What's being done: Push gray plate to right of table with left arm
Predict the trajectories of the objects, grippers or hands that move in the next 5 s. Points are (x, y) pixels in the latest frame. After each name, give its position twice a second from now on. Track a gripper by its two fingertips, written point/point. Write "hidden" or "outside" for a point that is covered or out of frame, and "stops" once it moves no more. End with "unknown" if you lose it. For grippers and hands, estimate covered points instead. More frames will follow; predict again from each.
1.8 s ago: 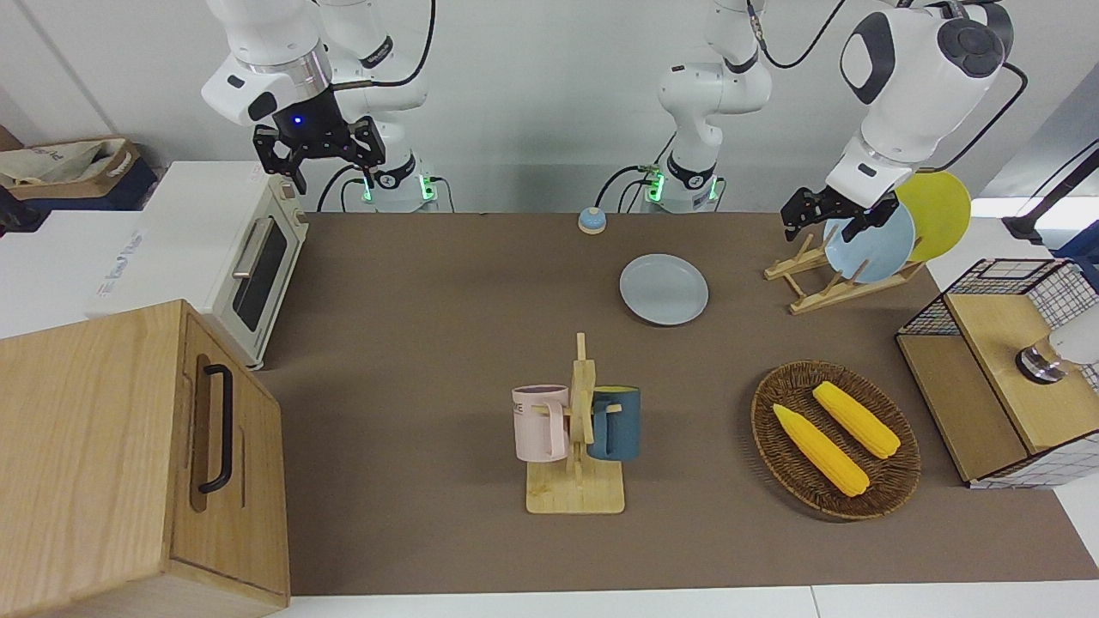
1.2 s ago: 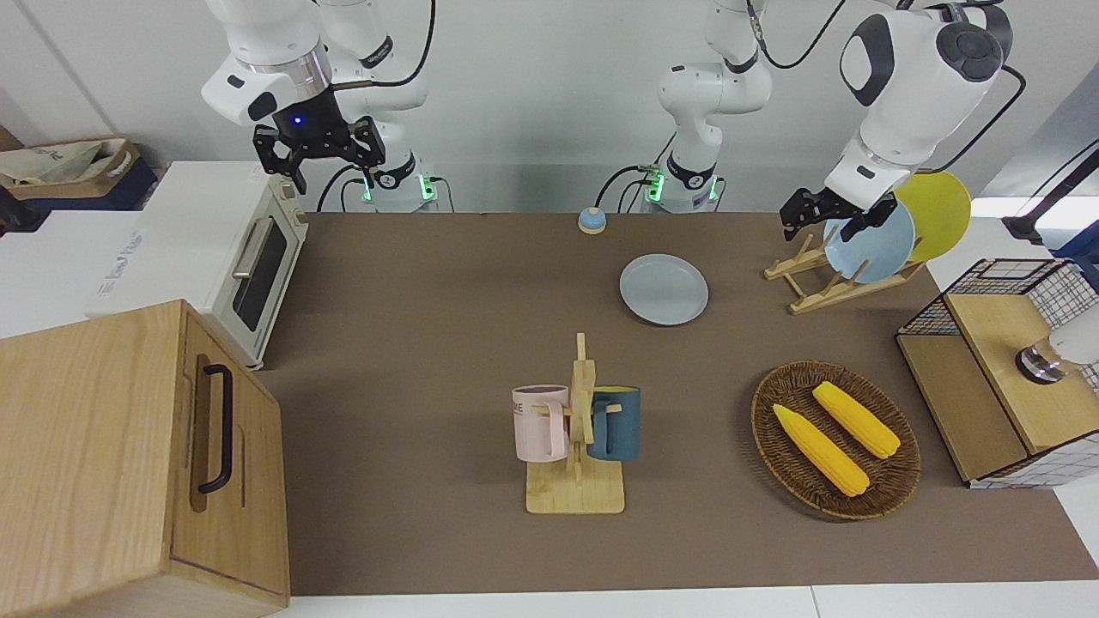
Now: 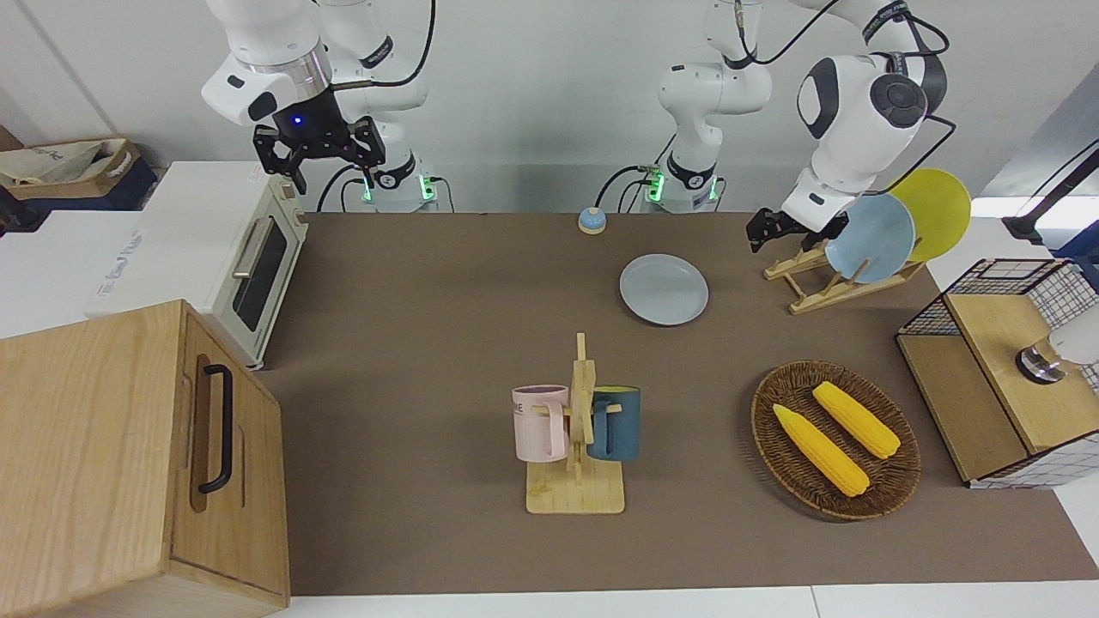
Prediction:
gray plate: (663, 288) (663, 288) (663, 288) (663, 288) (663, 288) (663, 288) (663, 288) (651, 291) (636, 294) (620, 295) (589, 299)
robot's left gripper: (756, 248)/(803, 247) (732, 254)/(775, 252) (698, 264)/(739, 260) (693, 270)/(732, 265) (689, 280)/(727, 275) (693, 286)/(717, 282) (695, 288)/(709, 286) (697, 287)/(699, 286) (668, 282)/(669, 282) (653, 281)/(655, 280) (623, 281)/(624, 281)

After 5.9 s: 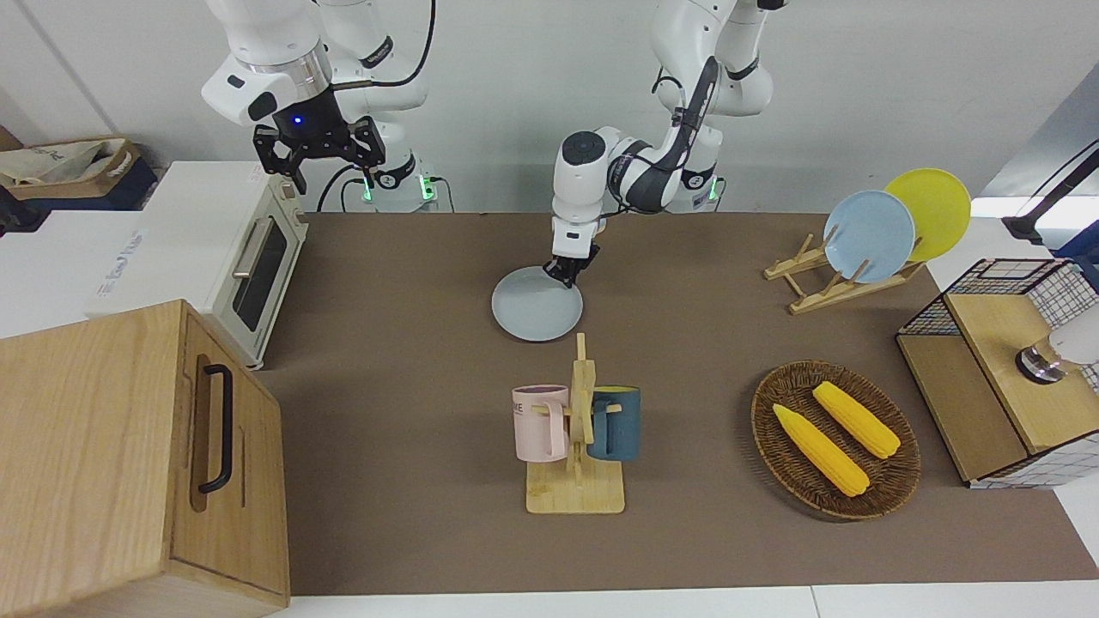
gray plate: (536, 304) (512, 305) (489, 305) (472, 302) (456, 299) stops
robot's left gripper: (569, 286)/(570, 285) (543, 285)/(544, 284) (518, 284)/(519, 283) (498, 278)/(499, 277) (486, 278)/(487, 278) (480, 286)/(490, 279) (473, 291)/(505, 269) (517, 307)/(552, 284) (596, 313)/(637, 291) (704, 290)/(752, 271) (806, 248)/(858, 238)

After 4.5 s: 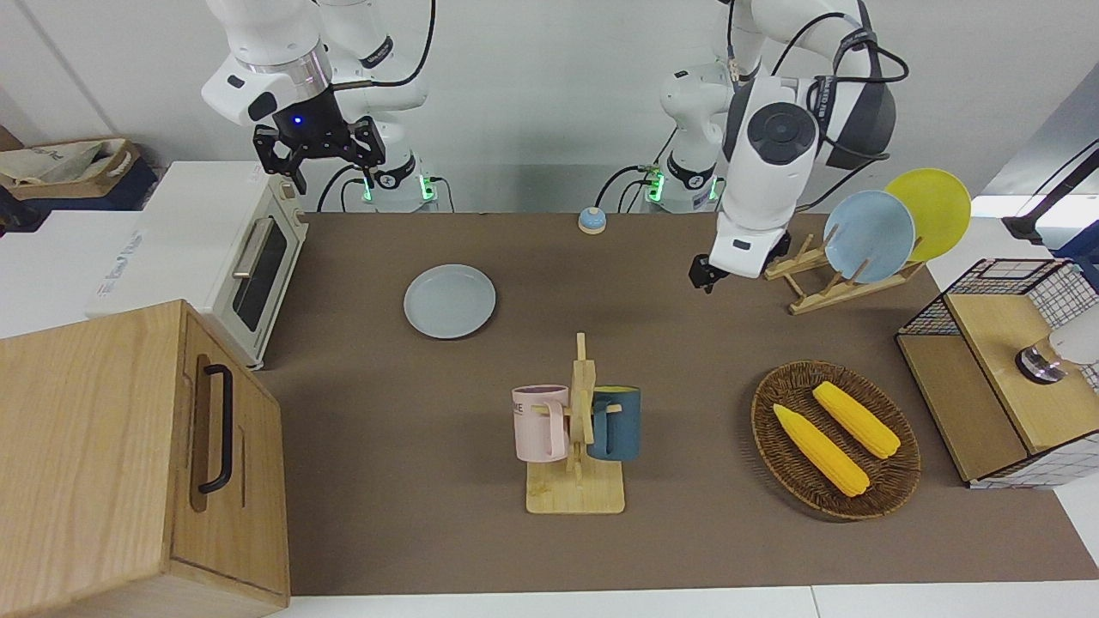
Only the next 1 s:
robot's left gripper: (710, 288)/(758, 269) (807, 244)/(858, 235) (788, 222)/(838, 217)

